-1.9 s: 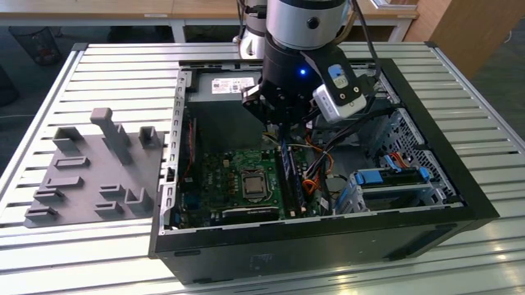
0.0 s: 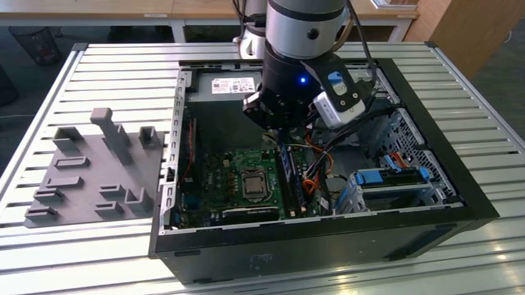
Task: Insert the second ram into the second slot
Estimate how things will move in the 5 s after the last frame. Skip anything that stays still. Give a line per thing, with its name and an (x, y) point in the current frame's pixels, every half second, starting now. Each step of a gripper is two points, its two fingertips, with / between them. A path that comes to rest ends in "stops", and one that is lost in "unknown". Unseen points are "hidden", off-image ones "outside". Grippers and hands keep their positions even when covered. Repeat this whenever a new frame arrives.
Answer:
RAM stick: (286, 161) (286, 162) (285, 164) (285, 165) (285, 166) (285, 166) (285, 167) (285, 167) (285, 168) stops
gripper: (284, 140)/(282, 140) (283, 141)/(281, 141) (283, 143)/(281, 143) (283, 144)/(281, 144) (283, 144)/(281, 144) (283, 144)/(281, 144) (283, 145)/(281, 145) (283, 146)/(281, 146) (282, 148)/(280, 148) stops

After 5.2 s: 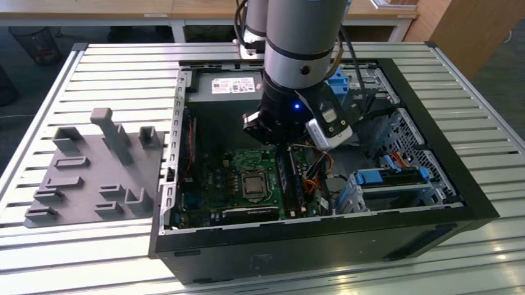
RAM stick: (283, 173) (284, 175) (284, 178) (286, 179) (286, 180) (286, 182) stops
gripper: (282, 153)/(280, 153) (282, 157)/(280, 157) (284, 160)/(282, 160) (285, 162)/(283, 162) (285, 163)/(283, 163) (285, 165)/(283, 165) stops

